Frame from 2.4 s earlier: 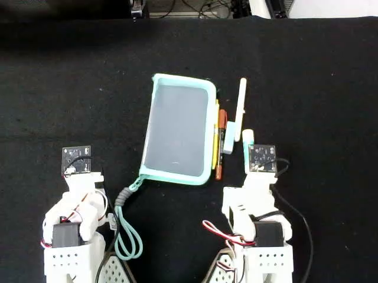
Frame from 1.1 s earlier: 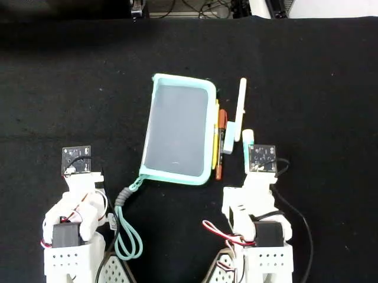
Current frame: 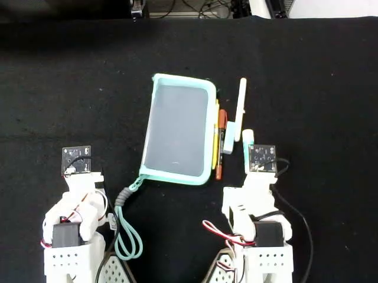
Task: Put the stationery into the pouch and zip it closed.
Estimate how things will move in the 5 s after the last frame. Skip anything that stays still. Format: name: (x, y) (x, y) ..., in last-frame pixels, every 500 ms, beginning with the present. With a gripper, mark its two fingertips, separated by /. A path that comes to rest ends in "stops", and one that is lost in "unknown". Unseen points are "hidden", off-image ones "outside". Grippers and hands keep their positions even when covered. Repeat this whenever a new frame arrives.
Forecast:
left gripper: (80, 189)/(87, 189) (80, 189)/(87, 189) (80, 189)/(87, 189) (73, 190)/(80, 189) (50, 195)/(56, 193) (37, 199)/(43, 195) stops
right gripper: (242, 180)/(249, 179) (234, 179)/(241, 178) (195, 174)/(202, 171) (161, 168)/(167, 164) (146, 167)/(156, 158) (132, 183)/(146, 168) (131, 191)/(146, 177) (139, 192)/(154, 179) (160, 198)/(172, 185) (165, 202)/(177, 189) (167, 197)/(180, 185)

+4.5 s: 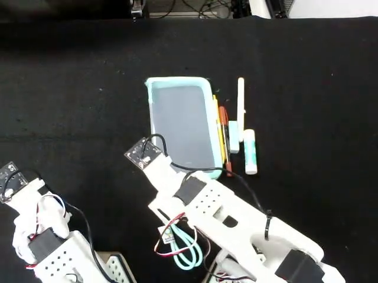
right gripper: (165, 202)/(177, 189) (167, 197)/(180, 185) (166, 195)/(179, 184) (166, 196)/(178, 186) (168, 198)/(176, 190) (170, 197)/(176, 191) (170, 197)/(175, 193) (168, 203)/(173, 198) (169, 204)/(174, 199) (171, 202)/(176, 198) (174, 199)/(178, 194)

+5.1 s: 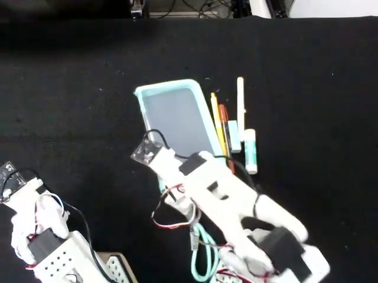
teal mesh zipper pouch: (181, 133) (186, 124) (175, 117) (175, 114) (175, 111) (178, 112) (178, 112) (175, 111) (164, 112) (132, 118) (130, 119)
left gripper: (36, 198)/(42, 195) (21, 166)/(27, 160) (64, 147)/(72, 146) (84, 143)/(104, 147) (104, 140)/(135, 148) (114, 141)/(149, 148) (118, 136)/(152, 145) (120, 134)/(147, 141) (120, 136)/(125, 137) (82, 137)/(87, 137) (74, 135)/(85, 134)
right gripper: (174, 198)/(179, 193) (181, 178)/(186, 174) (158, 162)/(162, 157) (158, 162)/(162, 158) (158, 163)/(162, 158) (162, 156)/(167, 152) (162, 155)/(167, 151) (162, 155)/(167, 151) (162, 156)/(167, 152) (170, 142)/(175, 139) (177, 134)/(183, 131)

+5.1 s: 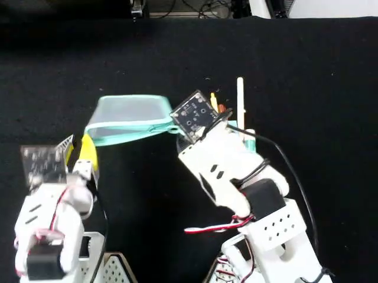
teal mesh zipper pouch: (131, 119) (160, 105) (160, 106) (162, 104) (165, 99) (163, 101) (161, 103) (150, 104) (139, 106) (133, 114) (130, 128)
left gripper: (73, 135)/(86, 134) (75, 132)/(99, 132) (87, 131)/(120, 134) (97, 131)/(135, 135) (100, 126)/(141, 129) (106, 128)/(139, 126) (116, 123)/(147, 123) (104, 122)/(124, 125) (93, 121)/(102, 127) (88, 122)/(93, 128) (88, 126)/(93, 128)
right gripper: (179, 133)/(184, 129) (191, 127)/(196, 124) (189, 127)/(194, 124) (188, 127)/(194, 124) (188, 127)/(194, 124) (188, 128)/(193, 124) (181, 131)/(186, 127) (182, 129)/(187, 126) (183, 128)/(189, 124) (179, 133)/(185, 129) (172, 142)/(177, 138)

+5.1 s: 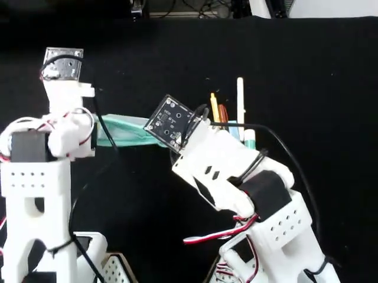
teal mesh zipper pouch: (129, 131) (130, 130) (132, 128) (134, 128) (128, 127) (123, 133) (120, 141) stops
left gripper: (88, 126)/(93, 128) (91, 124)/(97, 126) (94, 122)/(100, 124) (96, 121)/(102, 123) (86, 119)/(91, 120) (79, 130)/(84, 131) (72, 143)/(77, 143) stops
right gripper: (171, 144)/(176, 140) (174, 142)/(179, 138) (178, 140)/(184, 136) (187, 138)/(193, 134) (191, 143)/(200, 137) (207, 139)/(221, 131) (221, 131)/(235, 127) (219, 123)/(232, 119) (211, 109)/(225, 105) (211, 110)/(222, 107) (213, 108)/(220, 105)

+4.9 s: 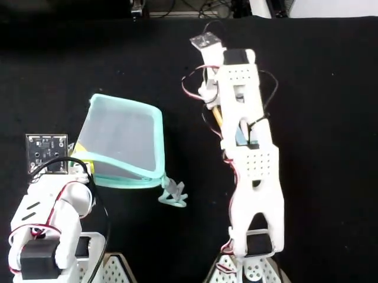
teal mesh zipper pouch: (121, 142) (121, 142) (121, 142) (121, 142) (121, 142) (128, 146) (140, 152) (140, 144) (141, 136) stops
yellow pen: (223, 126) (229, 126) (234, 192) (232, 204) (229, 190) (224, 157) (210, 146) (175, 143) (139, 139) (137, 140) (144, 143)
left gripper: (74, 143)/(79, 142) (74, 143)/(79, 142) (74, 143)/(79, 142) (74, 143)/(79, 142) (74, 142)/(78, 142) (84, 140)/(89, 141) (101, 137)/(107, 139) (103, 130)/(108, 132) (104, 123)/(109, 124) stops
right gripper: (212, 108)/(220, 104) (216, 110)/(223, 106) (220, 173)/(227, 169) (217, 188)/(225, 183) (215, 176)/(222, 171) (212, 147)/(221, 140) (195, 138)/(206, 128) (159, 139)/(169, 127) (122, 140)/(133, 126) (133, 131)/(147, 113) (155, 120)/(174, 97)

